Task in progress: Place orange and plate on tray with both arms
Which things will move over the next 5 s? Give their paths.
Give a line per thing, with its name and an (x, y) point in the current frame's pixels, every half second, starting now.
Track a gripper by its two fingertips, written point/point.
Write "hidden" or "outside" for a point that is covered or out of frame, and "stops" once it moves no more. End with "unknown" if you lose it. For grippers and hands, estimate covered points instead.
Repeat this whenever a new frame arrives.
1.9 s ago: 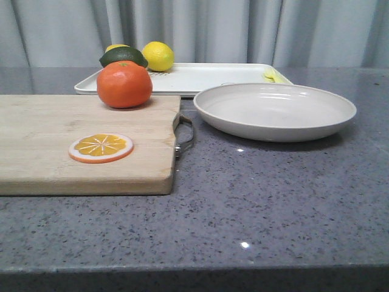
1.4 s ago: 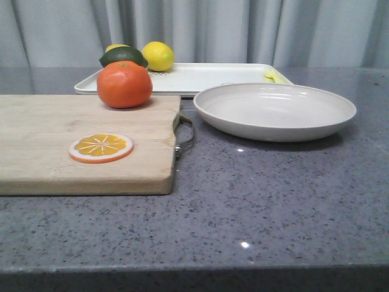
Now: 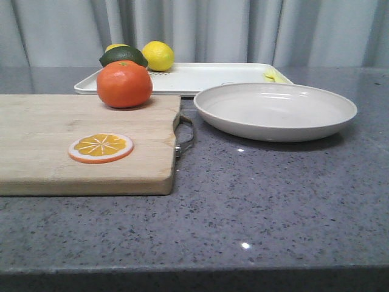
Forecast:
whole orange: (125, 84) (125, 84) (125, 84) (125, 84) (125, 84) (125, 84) (125, 84) (119, 81) (113, 79) (121, 70) (162, 57)
robot's left gripper: outside outside outside outside outside (96, 20)/(127, 8) (127, 53)/(155, 53) (119, 67)/(148, 70) (120, 92)/(148, 95) (124, 92)/(150, 94) (175, 42)/(203, 38)

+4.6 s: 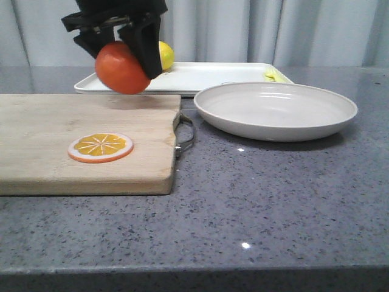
whole orange: (123, 68) (172, 54) (221, 40) (258, 62) (267, 66) (267, 65) (267, 66) (264, 78) (263, 96) (263, 99) (263, 99)
robot's left gripper: (131, 87)/(156, 87) (187, 39)/(215, 35) (227, 50)/(258, 45) (260, 71)/(294, 66) (271, 76)/(306, 71) (272, 75)/(308, 70) (272, 76)/(309, 70) (268, 90)/(305, 87) (263, 94)/(308, 91) (268, 52)/(316, 43) outside

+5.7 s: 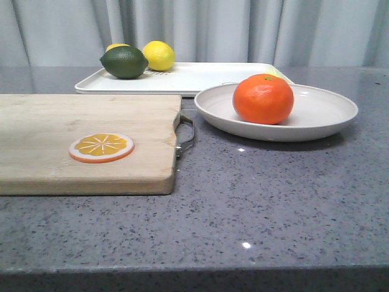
whole orange: (263, 99) (263, 99) (263, 99) (263, 99) (261, 100) (256, 101) (222, 79) (178, 51) (167, 43) (177, 52) (187, 61)
round white plate: (275, 112) (275, 112) (275, 112) (275, 112) (273, 113) (269, 113) (242, 89) (207, 59) (198, 51) (207, 60) (216, 68)
robot's right gripper: outside outside (345, 58)/(385, 61) (309, 94)/(344, 97) (311, 109)/(338, 111) (318, 107)/(324, 107) (313, 38)/(316, 38) (258, 42)/(261, 43) (255, 50)/(257, 51) (265, 57)/(267, 58) (263, 77)/(265, 78)

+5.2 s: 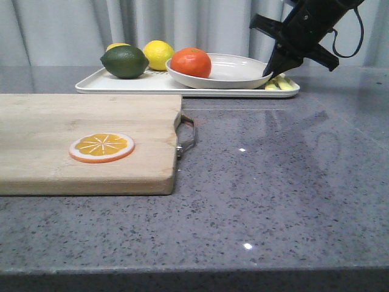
robot's right gripper: (263, 77)/(265, 78) (261, 77)/(263, 78) (261, 76)/(263, 78) (258, 74)/(264, 77) (253, 58)/(266, 66) (284, 30)/(304, 36) outside outside outside outside outside

